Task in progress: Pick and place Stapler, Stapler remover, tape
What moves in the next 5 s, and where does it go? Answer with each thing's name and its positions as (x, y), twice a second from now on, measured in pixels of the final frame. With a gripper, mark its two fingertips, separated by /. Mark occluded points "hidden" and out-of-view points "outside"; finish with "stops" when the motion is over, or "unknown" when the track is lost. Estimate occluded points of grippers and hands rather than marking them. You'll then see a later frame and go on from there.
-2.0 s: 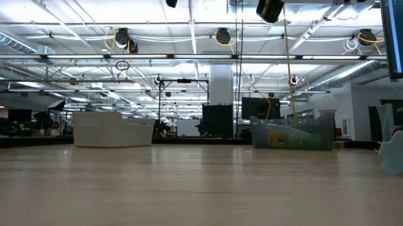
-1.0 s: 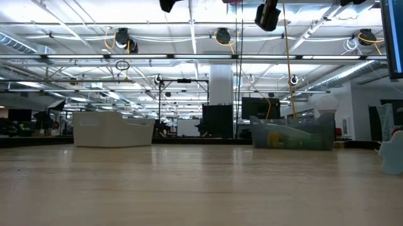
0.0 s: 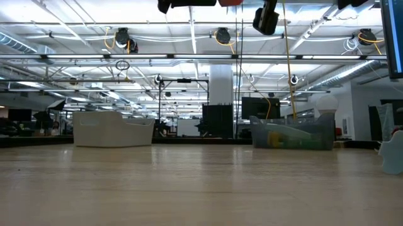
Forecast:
red tape roll: (230, 0) (219, 2) (189, 17) (107, 45) (78, 53) (48, 62) (65, 78) (105, 92) (124, 115) hidden hidden
robot's left gripper: (216, 1)/outside (217, 5)/outside (189, 39)/(190, 38) (79, 61)/(80, 59) outside outside (65, 77)/(67, 78) (110, 88)/(111, 89) (112, 119)/(113, 120) (116, 135)/(117, 135) (113, 134)/(118, 137)

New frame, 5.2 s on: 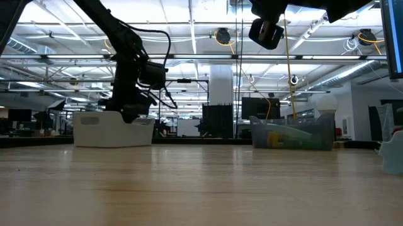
robot's left gripper: (113, 134)/(119, 137) (115, 97)/(124, 96) (136, 45)/(141, 37) (147, 34)/(149, 22) (145, 52)/(146, 40) (145, 52)/(145, 40) (145, 52)/(145, 40) (145, 52)/(145, 40) (145, 52)/(145, 40) (145, 41)/(143, 25) outside
robot's right gripper: outside outside outside outside outside outside outside outside outside outside (231, 12)/(232, 16)

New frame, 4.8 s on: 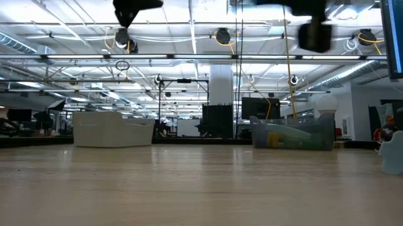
blue tape roll: hidden (217, 6) (215, 6) (213, 11) (204, 21) (162, 47) (119, 79) (111, 100) (102, 121) hidden hidden
robot's left gripper: (162, 4)/outside outside (205, 7)/outside (216, 8)/outside outside (173, 54)/(173, 51) (118, 87)/(119, 86) (109, 120)/(110, 120) (104, 131)/(105, 132) (100, 138)/(102, 139) (100, 138)/(104, 140)
robot's right gripper: outside (219, 17)/(220, 20) (216, 18)/(217, 21) (215, 22)/(215, 25) (212, 21)/(213, 25) (237, 25)/(233, 48) (241, 23)/(237, 46) stops

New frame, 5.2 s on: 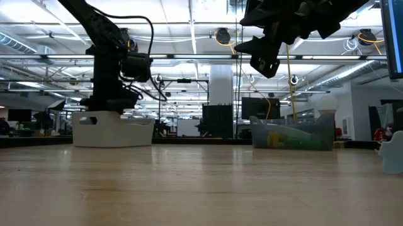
robot's left gripper: (100, 136)/(106, 138) (107, 103)/(114, 104) (120, 86)/(124, 83) (162, 13)/(162, 5) (162, 8)/outside (162, 10)/(163, 2) (162, 13)/(163, 5) (162, 13)/(163, 6) (162, 14)/(163, 6) (162, 13)/(163, 5) (188, 5)/outside
robot's right gripper: (241, 23)/(237, 46) (242, 23)/(238, 47) (244, 25)/(240, 48) outside outside outside outside outside outside outside outside

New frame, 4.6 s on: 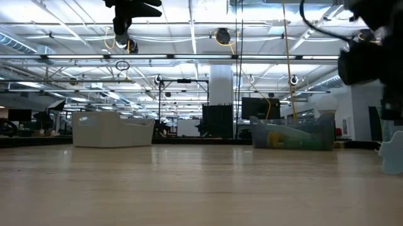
robot's left gripper: (162, 13)/(163, 5) outside outside outside outside (245, 3)/outside outside outside (248, 3)/outside (247, 4)/outside (247, 6)/outside
robot's right gripper: outside outside (268, 0)/(267, 3) (258, 11)/(257, 14) (260, 7)/(259, 9) (261, 5)/(260, 8) (260, 8)/(259, 11) (256, 17)/(255, 19) (254, 22)/(254, 25) (254, 18)/(254, 20) (254, 18)/(254, 20)

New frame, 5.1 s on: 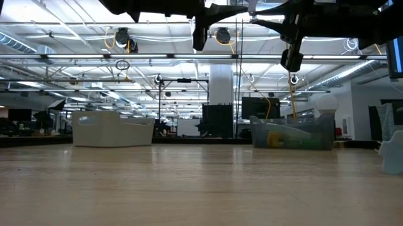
pale purple staple remover: (253, 8) (252, 8) (249, 12) (227, 26) (180, 24) hidden hidden hidden hidden hidden hidden
robot's left gripper: (247, 6)/outside (247, 1)/outside (247, 1)/(247, 1) (229, 22)/(229, 22) (169, 6)/(169, 6) outside outside outside outside outside outside
robot's right gripper: (254, 18)/(254, 20) (254, 19)/(253, 22) (254, 17)/(253, 24) (258, 5)/(255, 21) (258, 6)/(255, 21) (256, 9)/(254, 24) (254, 13)/(252, 28) stops

